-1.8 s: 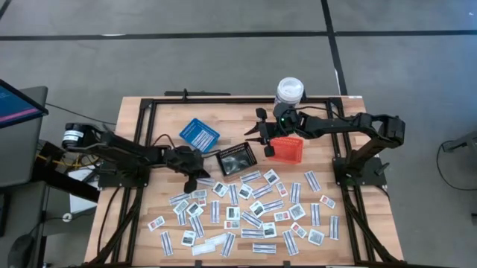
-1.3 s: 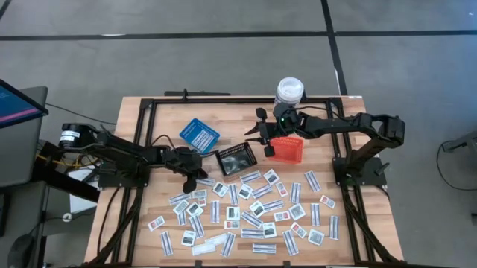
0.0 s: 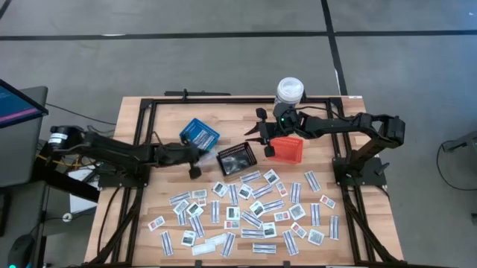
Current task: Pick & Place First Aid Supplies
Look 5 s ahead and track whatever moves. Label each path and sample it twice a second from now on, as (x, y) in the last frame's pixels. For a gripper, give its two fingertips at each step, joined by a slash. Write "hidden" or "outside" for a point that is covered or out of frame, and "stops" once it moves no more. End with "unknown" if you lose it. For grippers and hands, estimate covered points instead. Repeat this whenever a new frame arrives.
blue striped bandage: (208, 156) (202, 146) (195, 135) stops
blue striped bandage: (180, 198) (180, 198) (180, 198) (180, 198) (180, 198) (180, 198) (180, 197) (181, 185) (182, 173) (185, 170) (189, 165)
robot's left gripper: (209, 150)/(209, 150) (195, 130)/(195, 130) (191, 129)/(191, 129) (192, 127)/(194, 129) (209, 148)/(209, 151) (203, 182)/(203, 185) (188, 194)/(188, 197) (189, 165)/(189, 166) (193, 162)/(194, 167) (186, 166)/(187, 171) (193, 169)/(194, 170)

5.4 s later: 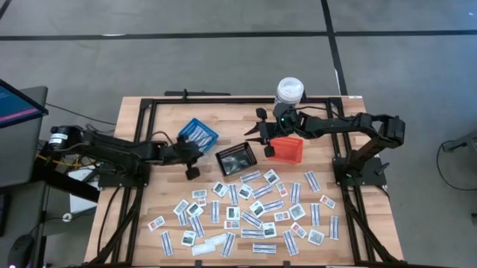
blue striped bandage: (197, 154) hidden hidden hidden (200, 138) stops
small white ointment packet: (199, 194) (199, 194) (199, 194) (199, 194) (199, 194) (199, 194) (199, 194) (200, 194) (201, 189) (202, 182) (202, 181)
robot's left gripper: (203, 153)/(204, 154) (203, 133)/(203, 134) (210, 137)/(211, 138) (209, 136)/(213, 140) (215, 141)/(217, 147) (201, 177)/(201, 182) (206, 186)/(205, 191) (205, 189)/(204, 193) (206, 182)/(206, 182) (209, 172)/(209, 172) (199, 178)/(199, 182)

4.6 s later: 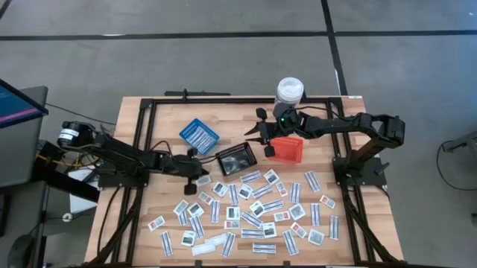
small white ointment packet: (203, 180) (202, 181) (203, 182) (204, 182) (206, 177) (207, 173) (209, 172) (211, 172) (213, 170) stops
robot's left gripper: (209, 174)/(209, 174) (199, 179)/(199, 184) (202, 176)/(201, 182) (203, 178)/(202, 183) (203, 178)/(203, 178) (208, 175)/(208, 176) (209, 170)/(209, 177) (211, 170)/(210, 177) (213, 170)/(212, 174) stops

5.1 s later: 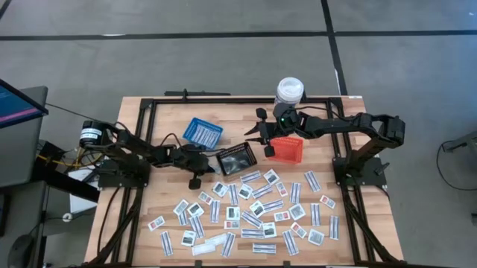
small white ointment packet: (215, 169) (219, 160) (221, 152) (222, 150) (222, 146) (229, 141) (230, 141) (230, 141) hidden (230, 141) (230, 142)
robot's left gripper: (215, 172)/(215, 172) (217, 162)/(217, 162) (219, 153)/(219, 153) (220, 148)/(220, 148) (220, 147)/(220, 147) (220, 147)/(220, 147) (220, 147)/(220, 147) (219, 146)/(219, 146) (219, 145)/(219, 146) (219, 146)/(219, 146) (222, 141)/(223, 144)
robot's right gripper: (245, 140)/(244, 136) (242, 141)/(241, 136) (227, 153)/(226, 149) (222, 156)/(220, 151) (220, 149)/(220, 148) (227, 143)/(227, 142) (232, 125)/(233, 120) (228, 139)/(230, 134) (229, 138)/(231, 133) (232, 142)/(233, 137) (239, 129)/(240, 124)

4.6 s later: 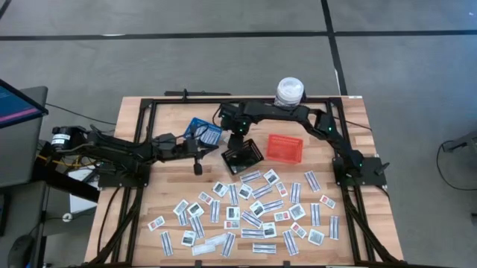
robot's left gripper: (219, 147)/(219, 147) (224, 136)/(225, 141) (230, 132)/(230, 136) (229, 139)/(229, 142) (227, 140)/(226, 144) (226, 143)/(226, 143) (227, 138)/(227, 138) (230, 134)/(230, 134) (233, 137)/(233, 138) stops
robot's right gripper: (234, 141)/(235, 137) (241, 127)/(242, 121) (261, 123)/(264, 118) (261, 128)/(263, 123) (260, 135)/(262, 129) (260, 135)/(262, 129) (260, 135)/(262, 129) (250, 133)/(252, 127) (244, 137)/(243, 132) (238, 140)/(237, 135) (239, 139)/(239, 137)

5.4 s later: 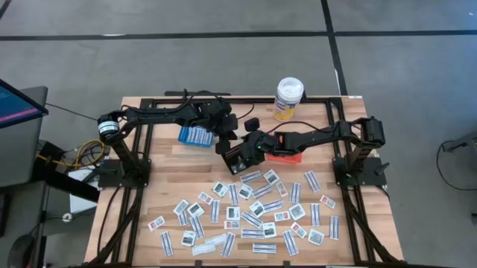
small white ointment packet: (238, 138) (255, 131) (253, 131) (250, 133) (251, 134) (252, 135) (252, 135) (251, 135) (251, 135) (269, 136) hidden
robot's left gripper: (236, 138)/(236, 139) (236, 135)/(236, 136) (243, 132)/(243, 134) (248, 132)/(247, 137) (249, 134)/(249, 139) (253, 134)/(252, 139) (253, 133)/(252, 139) (253, 134)/(252, 138) (252, 136)/(252, 137) (248, 127)/(248, 131) (248, 126)/(248, 130)
robot's right gripper: (241, 138)/(241, 138) (260, 132)/(260, 132) (258, 133)/(258, 133) (253, 135)/(253, 134) (255, 136)/(255, 136) (255, 137)/(255, 137) (254, 138)/(254, 138) (252, 136)/(252, 136) (252, 135)/(252, 135) (271, 137)/(272, 137) (285, 142)/(285, 142)

